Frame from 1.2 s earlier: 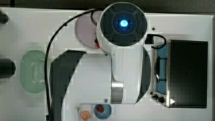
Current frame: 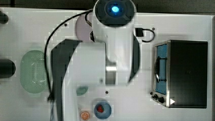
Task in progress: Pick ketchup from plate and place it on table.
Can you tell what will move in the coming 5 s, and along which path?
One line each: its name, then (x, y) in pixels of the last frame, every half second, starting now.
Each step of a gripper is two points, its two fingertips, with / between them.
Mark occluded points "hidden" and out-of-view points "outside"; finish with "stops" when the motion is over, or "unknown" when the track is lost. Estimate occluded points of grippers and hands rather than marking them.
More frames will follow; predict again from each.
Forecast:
red ketchup bottle: hidden hidden hidden hidden (100, 31) (99, 28) (99, 23) hidden hidden (118, 56) (116, 60)
robot gripper: (97, 27)/(117, 28) (97, 25)/(115, 25) (97, 25)/(112, 26) (96, 29)/(110, 29) (95, 33)/(108, 33) (94, 33)/(106, 32) (95, 29)/(106, 28) (97, 26)/(109, 26) (102, 33)/(115, 33) (109, 55)/(121, 57) (109, 63)/(121, 66)

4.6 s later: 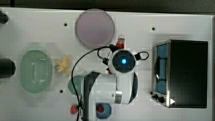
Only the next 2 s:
red ketchup bottle: (118, 56) (115, 61) (113, 65) stops
robot gripper: (111, 61)/(122, 64) (108, 64)/(121, 67) (107, 65)/(121, 68) (108, 60)/(126, 64) (110, 56)/(131, 61)

